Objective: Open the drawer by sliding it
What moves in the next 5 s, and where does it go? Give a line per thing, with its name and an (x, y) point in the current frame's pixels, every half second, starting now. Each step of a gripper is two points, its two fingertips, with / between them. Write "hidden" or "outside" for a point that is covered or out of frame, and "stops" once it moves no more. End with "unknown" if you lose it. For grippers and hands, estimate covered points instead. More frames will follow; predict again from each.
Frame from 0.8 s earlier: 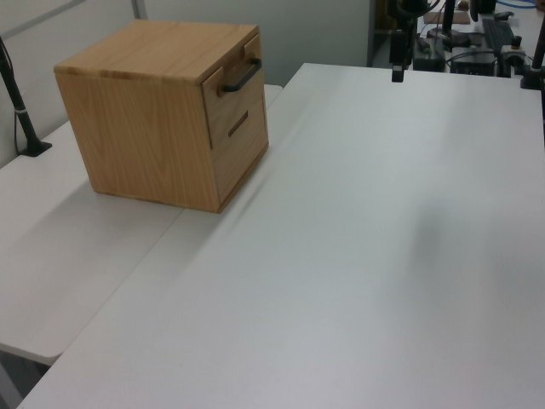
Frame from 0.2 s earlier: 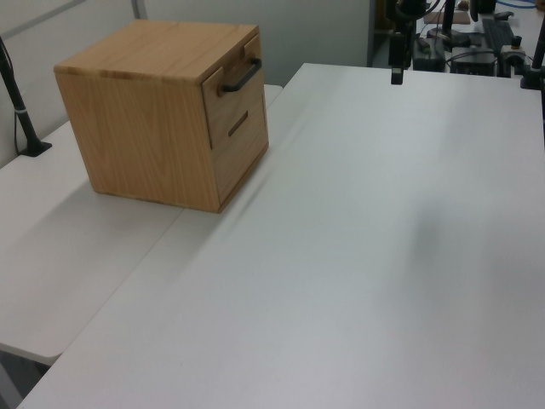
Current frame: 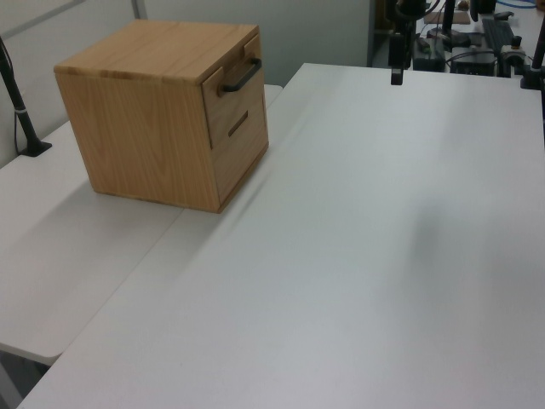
gripper: (404, 68)/(396, 84) (404, 68)/(396, 84) (407, 60)/(398, 75) (409, 56)/(399, 73) (409, 61)/(391, 77) (376, 80)/(340, 83) (324, 91)/(289, 75) (285, 80)/(258, 50) (263, 88)/(244, 60) (251, 82)/(245, 72) (249, 79)/(245, 73)

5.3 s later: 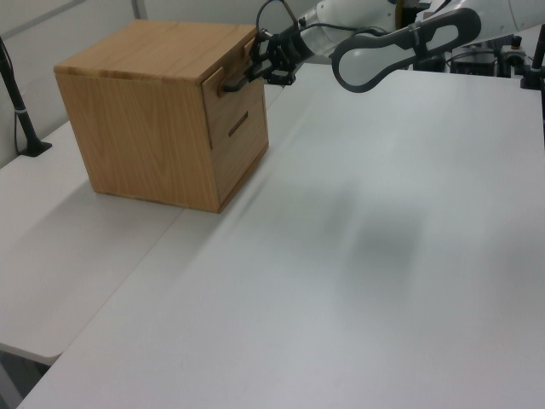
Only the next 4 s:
wooden drawer with black handle: (203, 85) (228, 88) (262, 92) stops
gripper: (249, 79)/(245, 73) (277, 81)/(273, 75) (317, 84)/(312, 79) (324, 72)/(314, 59) (357, 37)/(325, 7) (395, 27)/(353, 11) (429, 34)/(398, 46) (433, 40)/(426, 63) (417, 59)/(415, 78)

